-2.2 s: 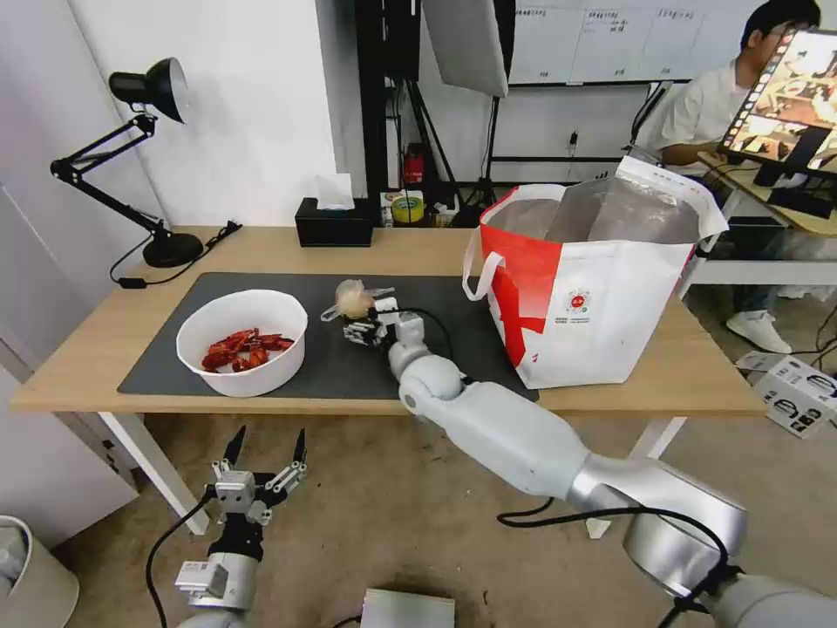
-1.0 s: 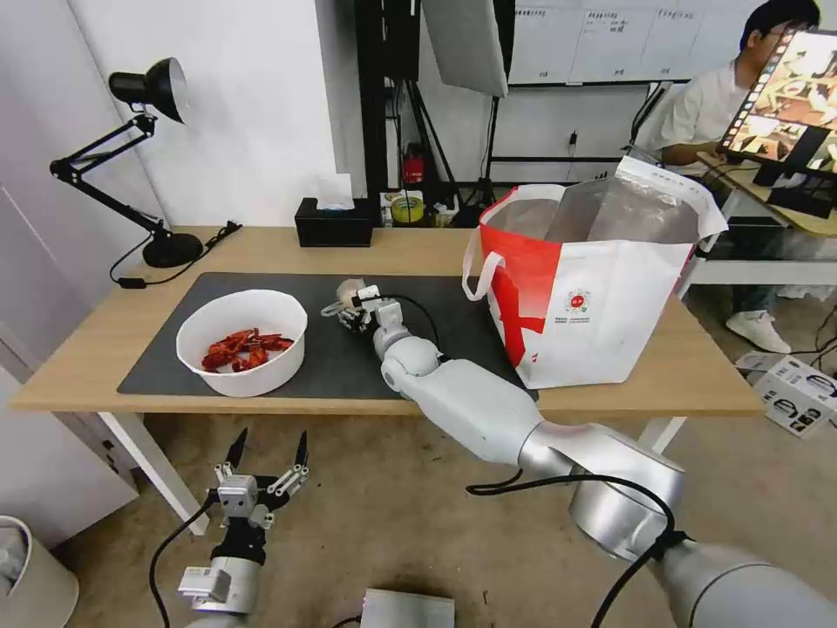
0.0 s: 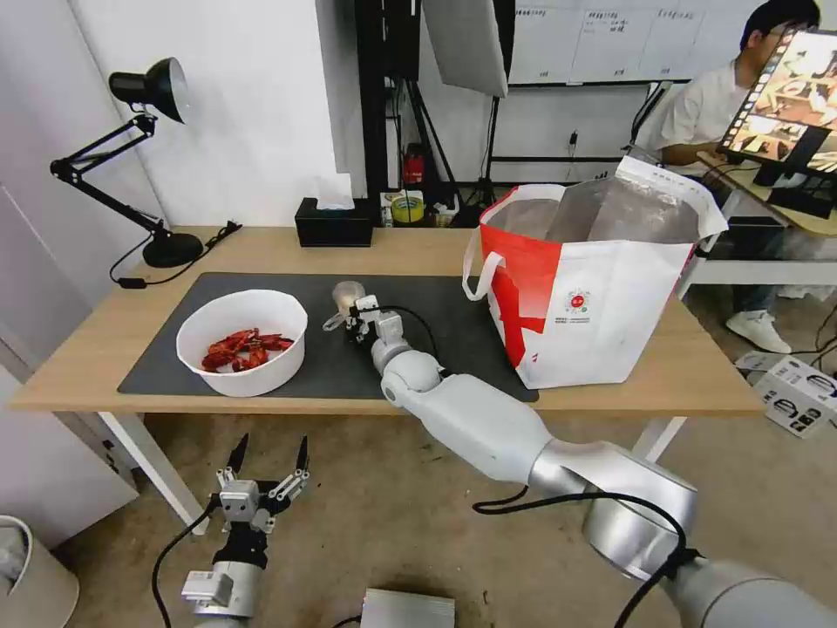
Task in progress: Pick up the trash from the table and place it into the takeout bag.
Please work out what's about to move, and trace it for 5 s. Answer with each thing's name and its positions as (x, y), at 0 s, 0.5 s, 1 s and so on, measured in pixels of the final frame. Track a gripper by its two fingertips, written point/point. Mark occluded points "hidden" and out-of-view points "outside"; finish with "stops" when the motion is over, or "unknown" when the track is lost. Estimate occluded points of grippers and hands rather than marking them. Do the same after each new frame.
small clear plastic sauce cup: (347, 301) (370, 280) (417, 198) (513, 147) hidden hidden hidden hidden hidden hidden hidden
robot's right gripper: (352, 304)/(350, 305) (373, 284)/(371, 285) (398, 219)/(395, 219) (519, 142)/(516, 142) (585, 178)/(583, 177) (602, 193)/(577, 184) (613, 179)/(555, 155) (529, 144)/(467, 136) (520, 248)/(459, 273) (592, 328)/(524, 343) (605, 409)/(539, 415)

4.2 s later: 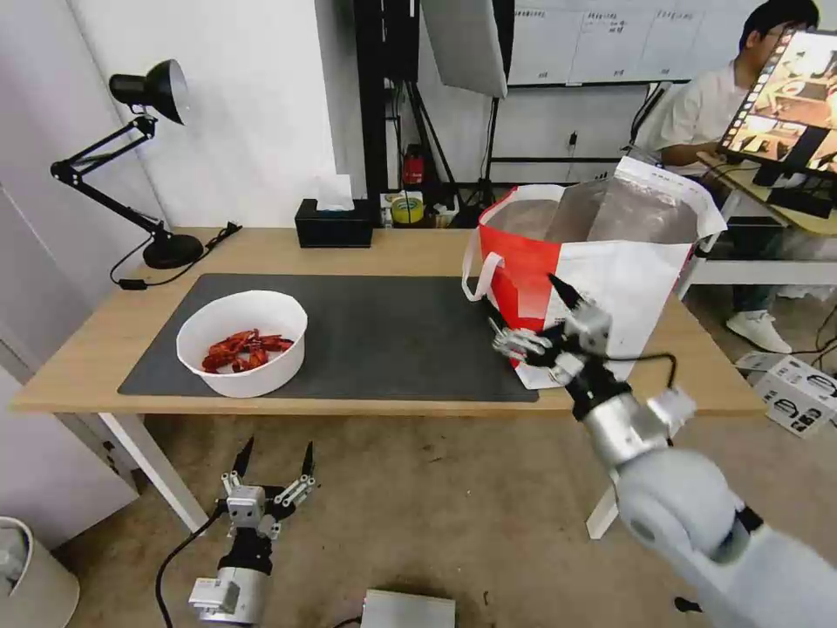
robot's left gripper: (252, 441)/(312, 444) (252, 441)/(312, 444) (249, 440)/(310, 442) (246, 440)/(307, 442) (231, 433)/(294, 433) (160, 375)/(222, 359) (158, 349)/(213, 330) (141, 349)/(195, 331) (152, 359)/(204, 340) (170, 357)/(216, 341) (188, 353)/(209, 347)
robot's right gripper: (550, 280)/(487, 302) (604, 378)/(536, 387) (603, 420)/(537, 424) (606, 424)/(541, 427) (607, 419)/(542, 423) (600, 412)/(535, 418) (600, 406)/(535, 412) (595, 401)/(531, 408) (585, 397)/(523, 404) stops

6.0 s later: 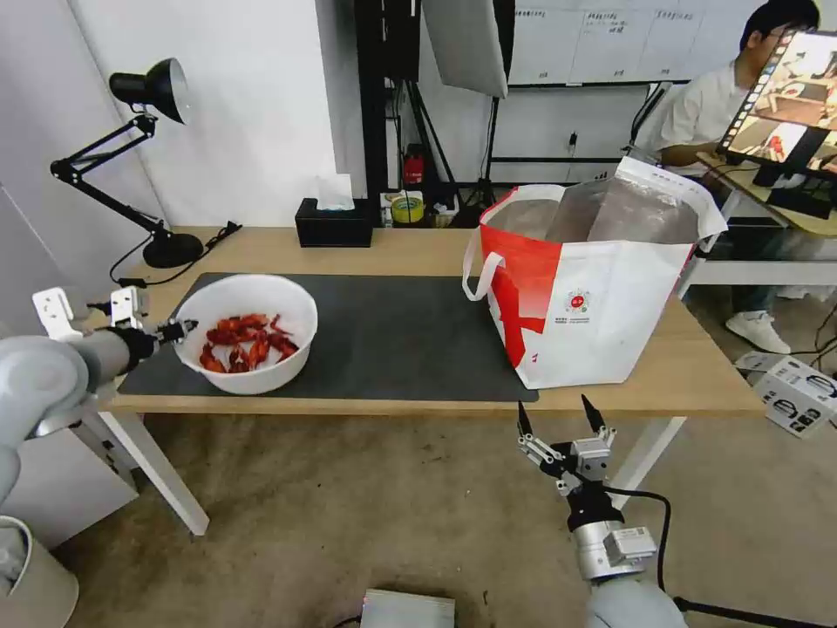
white bowl of crayfish shells: (246, 334) (282, 266) (335, 200) (438, 144) (522, 147) (575, 165) (607, 192) (618, 215) hidden hidden hidden
robot's left gripper: (196, 323)/(196, 323) (208, 244)/(208, 244) (276, 189)/(276, 189) (342, 144)/(342, 143) (453, 129)/(453, 129) (504, 142)/(504, 142) (540, 167)/(540, 167) (553, 192)/(553, 192) (531, 207)/(547, 206) (501, 160)/(551, 156) (392, 98)/(452, 114)
robot's right gripper: (582, 399)/(521, 405) (583, 399)/(521, 406) (585, 400)/(523, 407) (590, 405)/(528, 410) (598, 403)/(535, 407) (607, 398)/(543, 400) stops

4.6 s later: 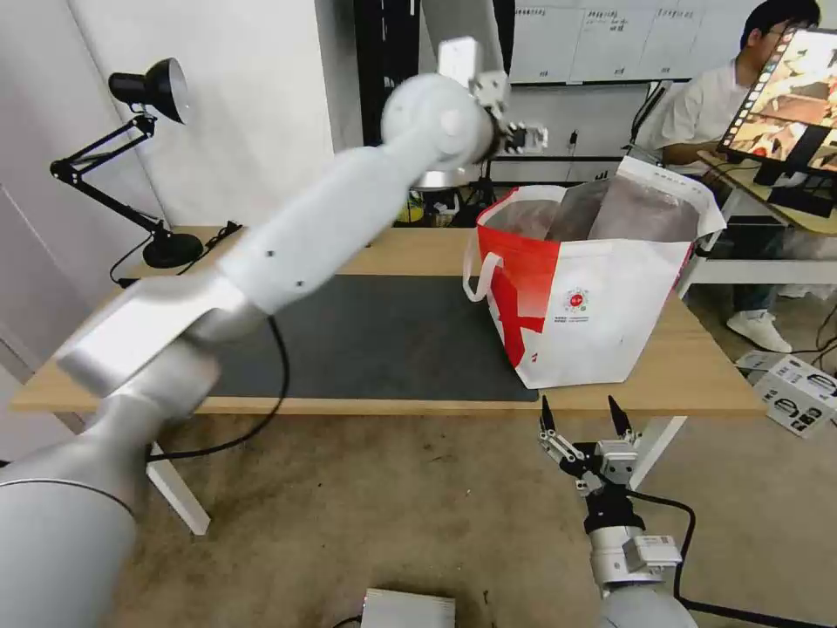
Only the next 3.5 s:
robot's left gripper: (487, 142)/(543, 138) (351, 101)/(412, 119) (219, 178)/(286, 206) (193, 255)/(261, 271) (166, 351)/(234, 354) (187, 407)/(252, 409) (194, 423)/(258, 424) (195, 423)/(259, 424)
robot's right gripper: (608, 400)/(545, 400) (612, 401)/(546, 402) (607, 404)/(541, 406) (621, 412)/(553, 412) (619, 415)/(552, 416) (622, 419)/(555, 420) (612, 428)/(546, 429) (609, 430)/(544, 431)

